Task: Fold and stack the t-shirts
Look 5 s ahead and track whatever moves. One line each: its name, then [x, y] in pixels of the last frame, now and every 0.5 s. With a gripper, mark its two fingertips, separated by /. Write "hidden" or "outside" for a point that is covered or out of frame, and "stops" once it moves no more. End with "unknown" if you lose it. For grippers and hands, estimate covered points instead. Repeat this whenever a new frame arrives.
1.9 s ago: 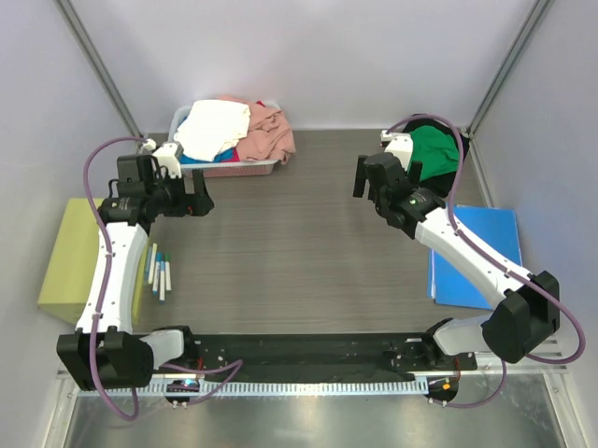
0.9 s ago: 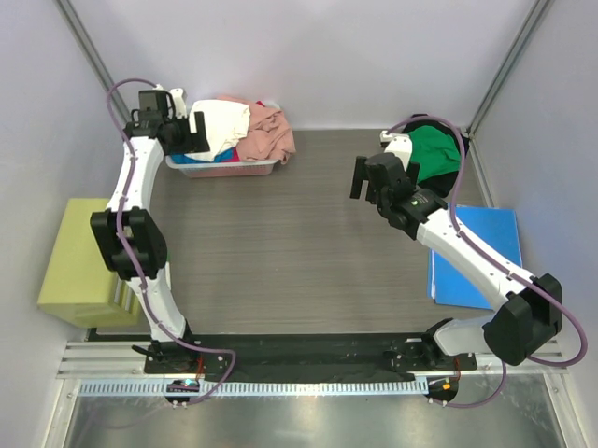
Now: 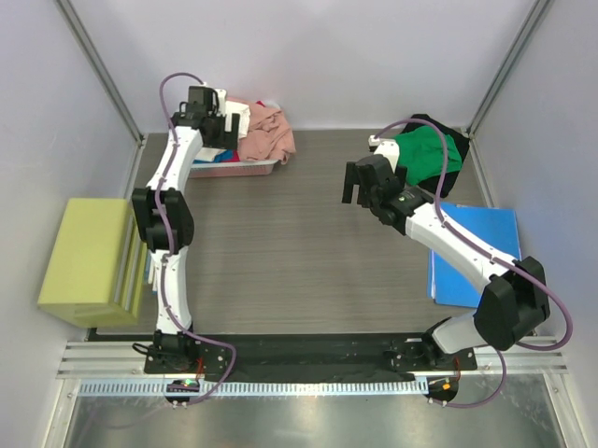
white printed t-shirt: [213, 129] [215, 128] [216, 127] [217, 116] [222, 123] [228, 135] [231, 140] [233, 139] [231, 137] [230, 145] [250, 198]
robot's left gripper: [205, 145]/[234, 147] [203, 149]/[229, 151] [213, 150]/[215, 150] [202, 126]/[204, 126] [200, 132]/[219, 135] [215, 146]/[237, 149] [228, 152]/[244, 155] [230, 152]/[235, 153] [232, 153]/[232, 153] [231, 120]/[232, 120] [273, 144]/[274, 144]

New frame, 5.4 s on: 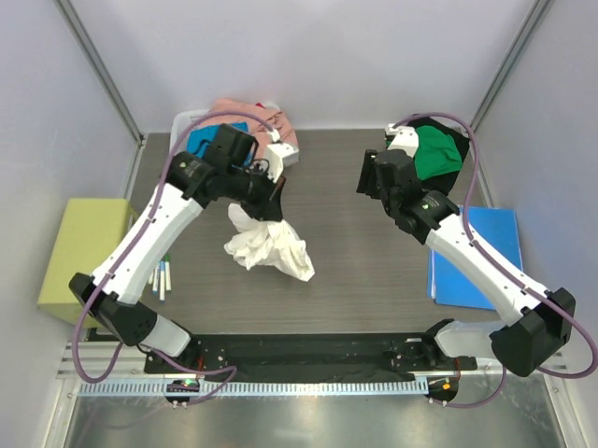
white printed t-shirt: [268, 244] [289, 251] [306, 255] [307, 256] [307, 255] [306, 253] [305, 252] [304, 252] [302, 249] [285, 232] [271, 219]
robot's left gripper: [282, 218]/[283, 218] [294, 214]/[295, 214] [292, 205]/[320, 224] [256, 253]/[275, 262] [254, 253]/[274, 264] [261, 248]/[261, 248] [263, 237]/[264, 237] [252, 248]/[272, 254] [266, 241]/[266, 241] [265, 166]/[265, 166] [266, 197]/[266, 197]
robot's right gripper: [363, 176]/[385, 178] [364, 174]/[386, 177] [359, 176]/[384, 179] [333, 217]/[356, 215] [335, 228]/[357, 226] [336, 229]/[356, 228] [338, 234]/[357, 232] [339, 233]/[358, 232] [339, 233]/[358, 232] [329, 241]/[349, 238] [313, 256]/[333, 253]

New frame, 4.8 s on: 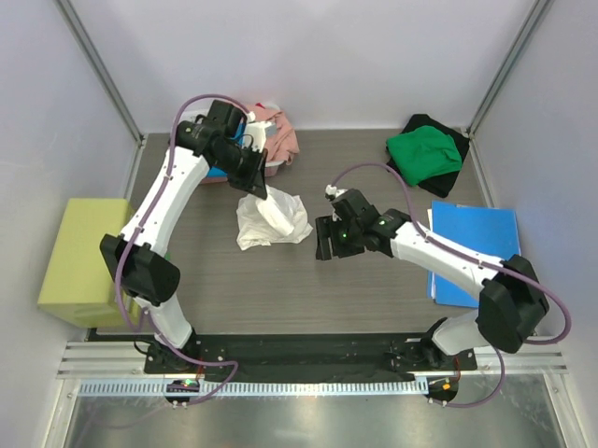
white printed t-shirt: [271, 218] [270, 219] [269, 219] [268, 219] [274, 217] [291, 209] [302, 224] [305, 234] [314, 233] [321, 254] [320, 266]
robot's left gripper: [266, 196]/[266, 196] [265, 201]/[266, 202] [261, 203]/[262, 203] [259, 203]/[259, 203] [259, 204]/[259, 205] [236, 160]/[236, 161] [217, 213]/[218, 213] [236, 236]/[236, 236] [215, 210]/[215, 211] [232, 247]/[232, 249] [231, 239]/[245, 252]
robot's right gripper: [318, 256]/[338, 252] [302, 251]/[321, 247] [292, 231]/[311, 227] [293, 231]/[310, 228] [305, 223]/[305, 223] [352, 166]/[352, 166] [386, 197]/[386, 197] [385, 199]/[385, 199] [420, 203]/[420, 203] [399, 199]/[399, 199] [370, 198]/[370, 198]

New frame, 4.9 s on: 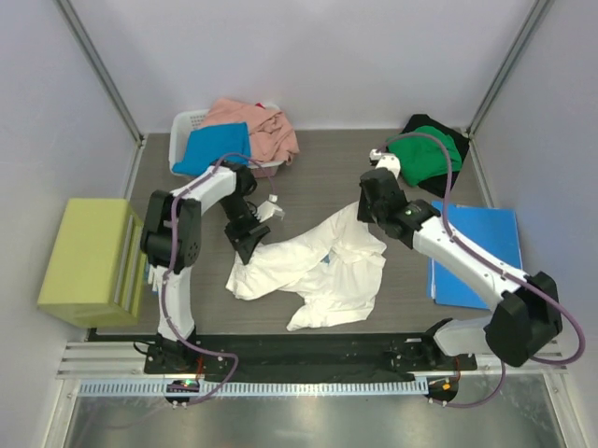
white printed t-shirt: [318, 270] [324, 259] [324, 259] [324, 259] [325, 257] [325, 247] [325, 215] [448, 267] [344, 241] [293, 233] [312, 249]
robot's left gripper: [240, 254]/[247, 263] [225, 225]/[241, 247] [227, 275]/[239, 299] [238, 260]/[253, 283] [244, 274]/[244, 275] [239, 232]/[239, 233] [205, 201]/[210, 207] [189, 199]/[191, 202] [242, 234]/[248, 247] [237, 235]/[245, 244] [235, 239]/[243, 247]
robot's right gripper: [364, 207]/[364, 207] [369, 189]/[369, 189] [365, 190]/[365, 190] [364, 190]/[364, 190] [363, 190]/[363, 190] [364, 188]/[364, 188] [405, 178]/[405, 178] [435, 185]/[435, 185] [342, 173]/[342, 173] [245, 177]/[245, 177] [326, 182]/[326, 182]

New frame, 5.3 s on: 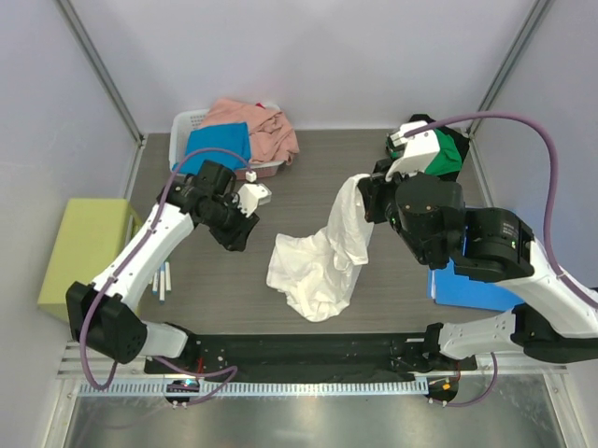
white printed t-shirt: [322, 259] [327, 262] [330, 264] [330, 264] [330, 264] [301, 251] [282, 221] [296, 231] [302, 281] [306, 286] [306, 286]
robot's left gripper: [237, 239]/[244, 248] [267, 247]/[278, 258] [284, 250]/[297, 260] [285, 259]/[295, 265] [293, 259]/[293, 259] [262, 215]/[262, 215] [231, 160]/[231, 160] [160, 173]/[160, 174] [174, 208]/[175, 209] [211, 217]/[211, 218] [200, 198]/[221, 211]
robot's right gripper: [361, 180]/[361, 180] [358, 194]/[359, 194] [352, 199]/[353, 199] [353, 197]/[354, 197] [353, 197]/[354, 197] [355, 195]/[355, 195] [364, 188]/[364, 188] [411, 193]/[411, 193] [418, 209]/[419, 209] [387, 212]/[388, 212] [360, 193]/[377, 197]

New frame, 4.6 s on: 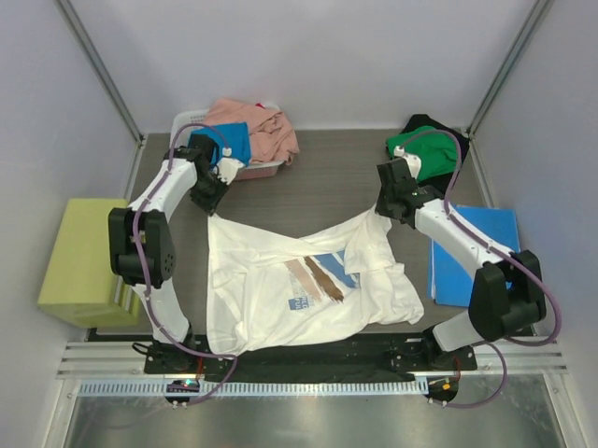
robot's left gripper: [212, 213]/[213, 214] [200, 204]/[221, 217] [212, 246]/[223, 252] [214, 248]/[223, 253] [211, 255]/[219, 259] [215, 255]/[219, 257] [216, 256]/[219, 257] [218, 256]/[218, 256] [218, 239]/[218, 239] [212, 261]/[221, 266] [213, 255]/[223, 260]
robot's right gripper: [384, 209]/[384, 209] [358, 192]/[379, 196] [364, 195]/[379, 199] [359, 208]/[373, 212] [360, 211]/[374, 215] [371, 211]/[385, 216] [373, 221]/[383, 224] [375, 223]/[375, 223] [378, 195]/[378, 195] stops

